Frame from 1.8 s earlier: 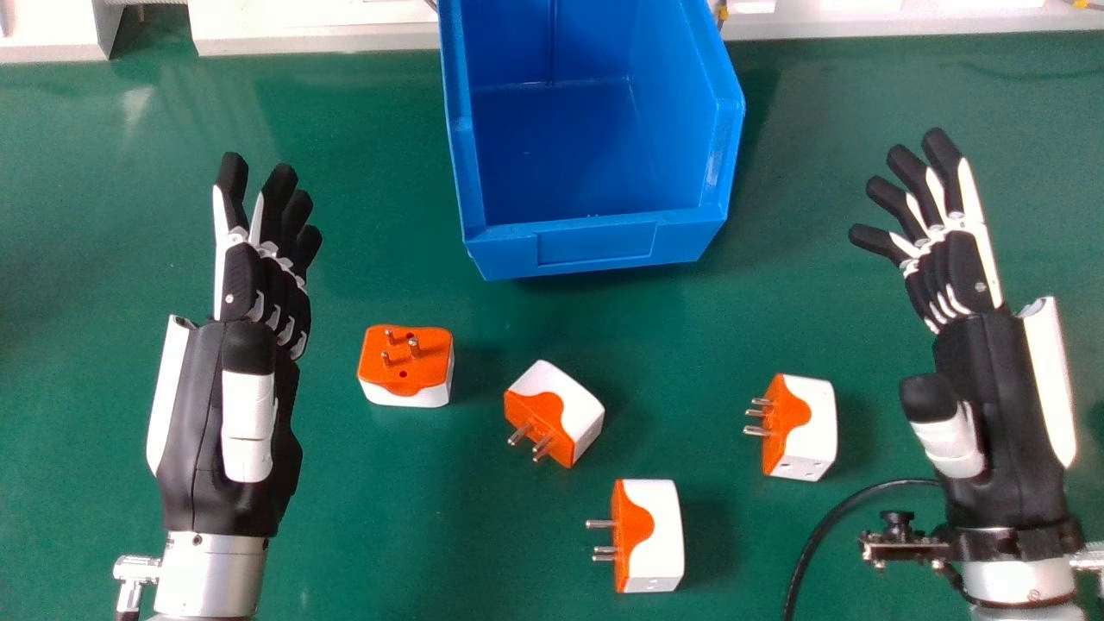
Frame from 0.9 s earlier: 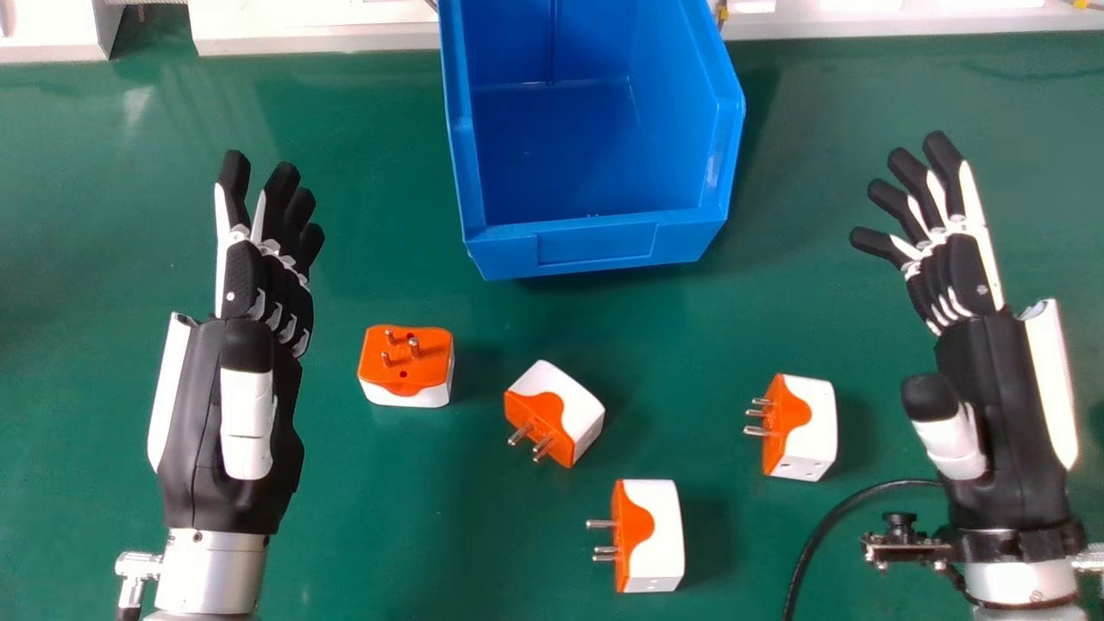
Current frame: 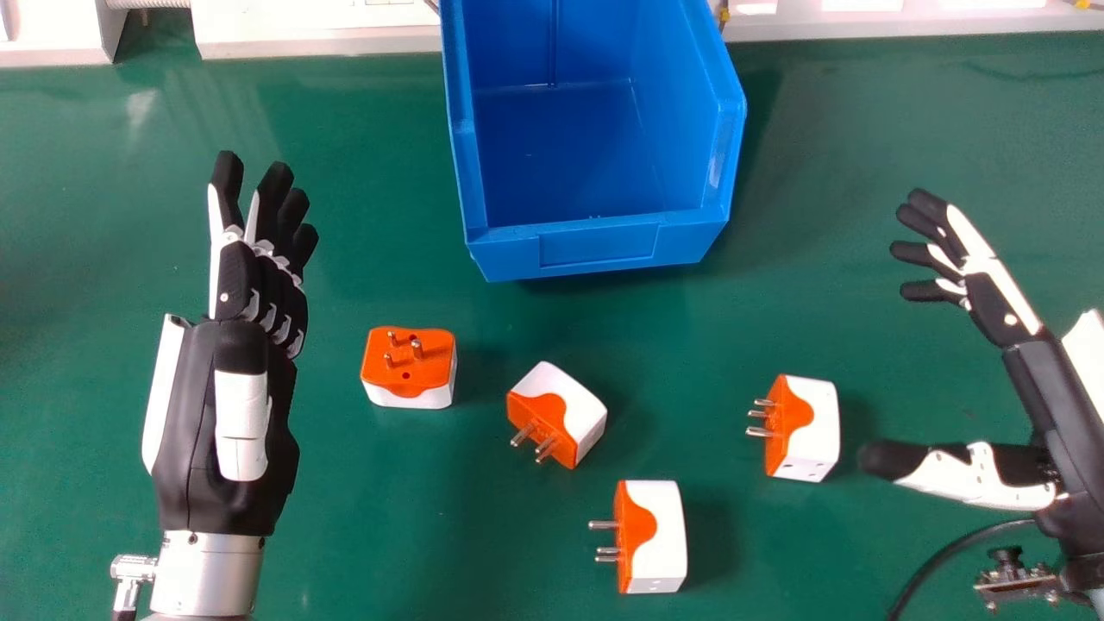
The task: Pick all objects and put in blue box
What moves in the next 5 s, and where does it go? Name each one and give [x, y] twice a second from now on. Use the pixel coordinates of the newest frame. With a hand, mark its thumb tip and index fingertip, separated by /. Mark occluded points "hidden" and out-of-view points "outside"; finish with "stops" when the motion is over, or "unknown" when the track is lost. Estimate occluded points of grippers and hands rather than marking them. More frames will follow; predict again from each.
right robot hand: [866, 457]/[916, 195] [826, 495]/[875, 228] [800, 520]/[855, 241] [789, 533]/[841, 254] [786, 539]/[831, 267] [784, 546]/[821, 280] [788, 543]/[829, 285] [793, 538]/[841, 289] [790, 536]/[835, 296] [780, 536]/[818, 303] [770, 536]/[804, 304]

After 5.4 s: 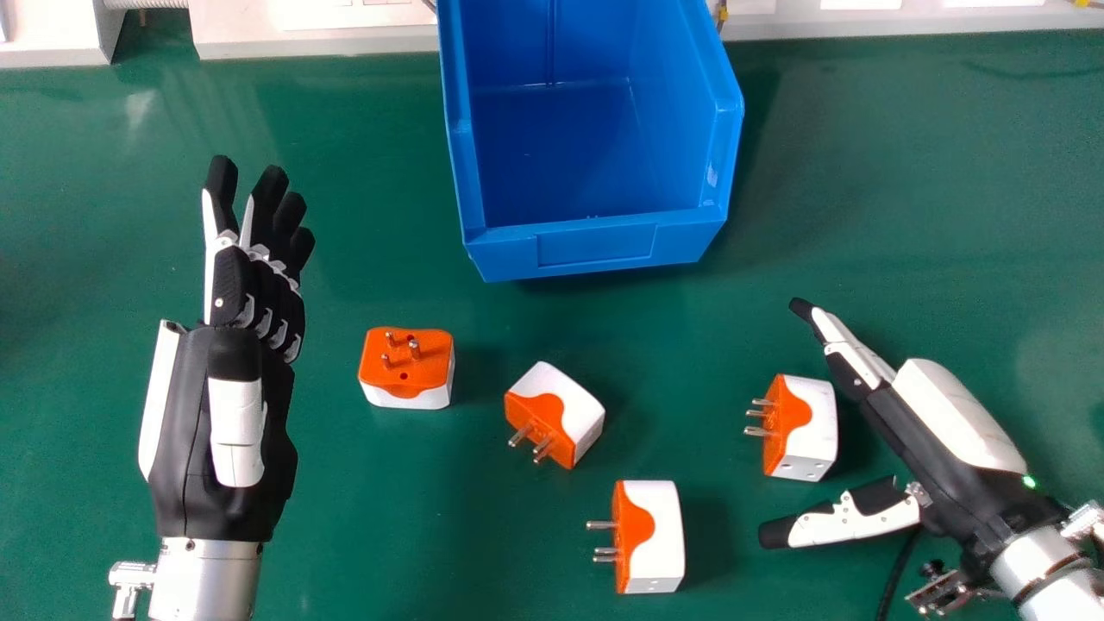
right robot hand: [766, 535]/[795, 305] [764, 532]/[794, 303] [763, 529]/[795, 301] [759, 521]/[791, 294] [753, 512]/[783, 286] [749, 511]/[776, 283] [749, 511]/[775, 283] [755, 517]/[770, 286] [758, 519]/[756, 281] [755, 516]/[747, 274] [755, 516]/[747, 273]

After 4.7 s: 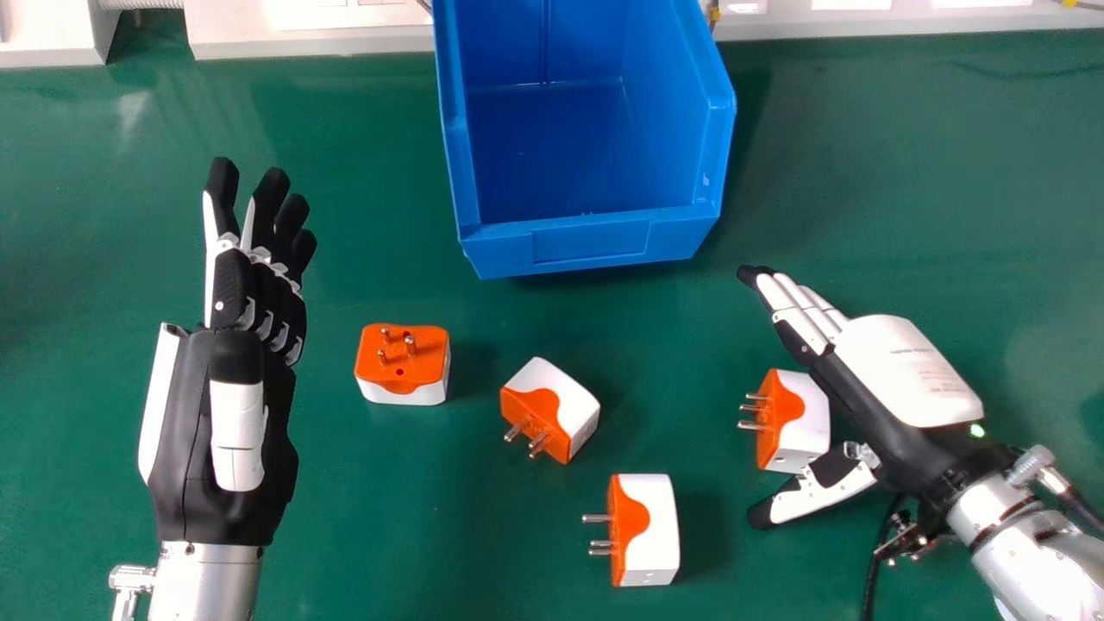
right robot hand: [754, 516]/[745, 273] [756, 516]/[749, 273] [760, 507]/[766, 270] [763, 503]/[774, 268] [766, 500]/[771, 280] [770, 495]/[761, 310] [772, 491]/[759, 331] [774, 488]/[762, 344] [775, 486]/[764, 353] [773, 485]/[770, 366] [773, 479]/[771, 362]

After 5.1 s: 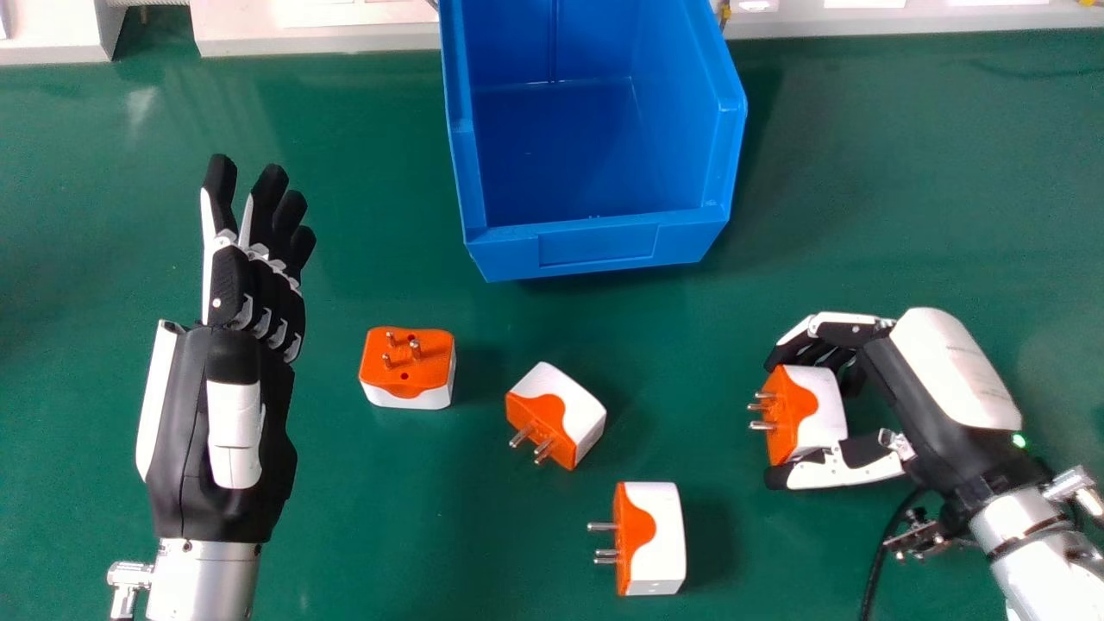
orange and white plug adapter: [802, 416] [800, 390] [792, 330] [797, 298] [790, 252] [768, 157] [722, 68] [665, 33] [616, 28] [580, 102] [584, 136]
left robot hand: [233, 338]/[221, 160] [233, 336]/[223, 159] [238, 335]/[226, 160] [243, 333]/[229, 160] [247, 331]/[231, 160] [248, 330]/[233, 160] [252, 326]/[236, 160] [257, 322]/[240, 158] [264, 317]/[245, 154] stops
right robot hand: [773, 478]/[771, 361] [766, 457]/[773, 333] [752, 405]/[768, 262] [752, 378]/[775, 226] [740, 336]/[768, 178] [710, 253]/[745, 73] [663, 170]/[700, 0] [616, 132]/[643, 0] [576, 116]/[592, 0] [547, 177]/[552, 39] [556, 204]/[558, 76]

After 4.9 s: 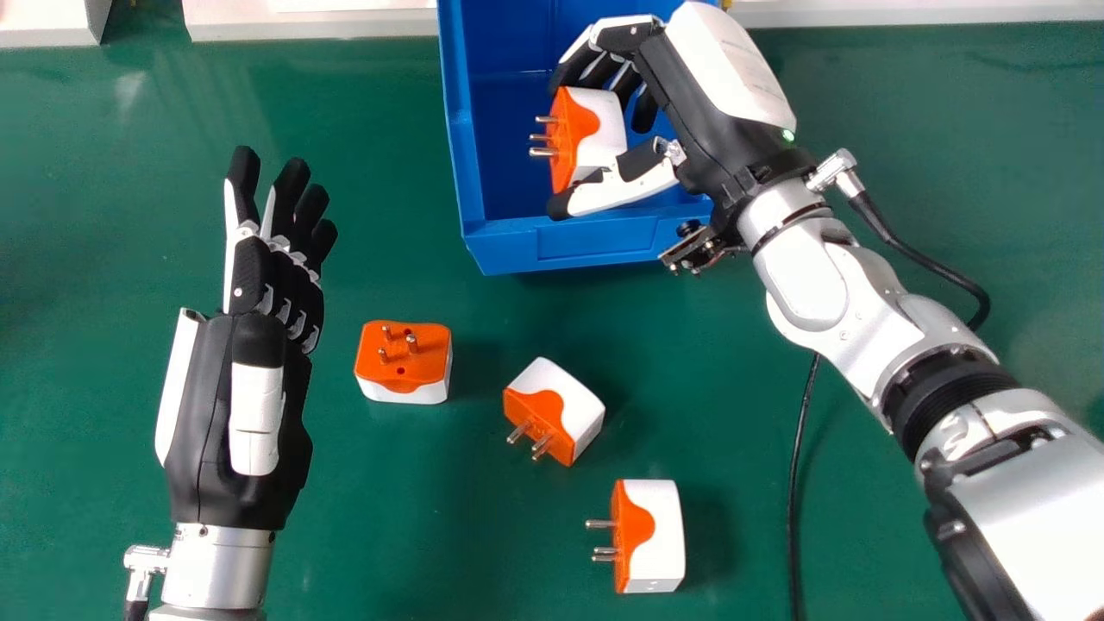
orange and white plug adapter: [583, 140] [587, 124] [587, 110] [572, 104] [545, 102] stops
right robot hand: [555, 207]/[557, 79] [558, 191]/[564, 63] [557, 178]/[563, 51] [552, 176]/[554, 33] [547, 179]/[550, 0] [535, 155]/[560, 0] [590, 192]/[626, 5] [661, 245]/[706, 10] [704, 340]/[756, 112] [719, 416]/[766, 200] [720, 492]/[759, 282]

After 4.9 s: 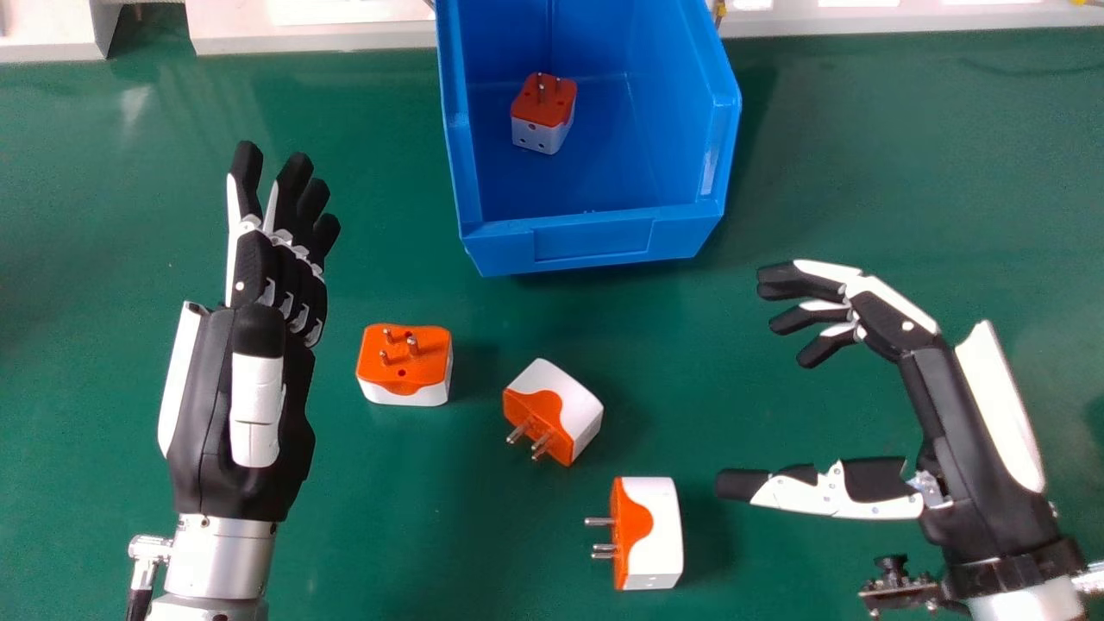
right robot hand: [723, 485]/[762, 274] [711, 521]/[743, 310] [680, 550]/[712, 336] [650, 591]/[662, 376] [621, 619]/[618, 402] [628, 619]/[623, 393] [627, 619]/[627, 391] [627, 619]/[631, 390] [625, 615]/[635, 387] [619, 605]/[634, 379] [613, 593]/[631, 369]

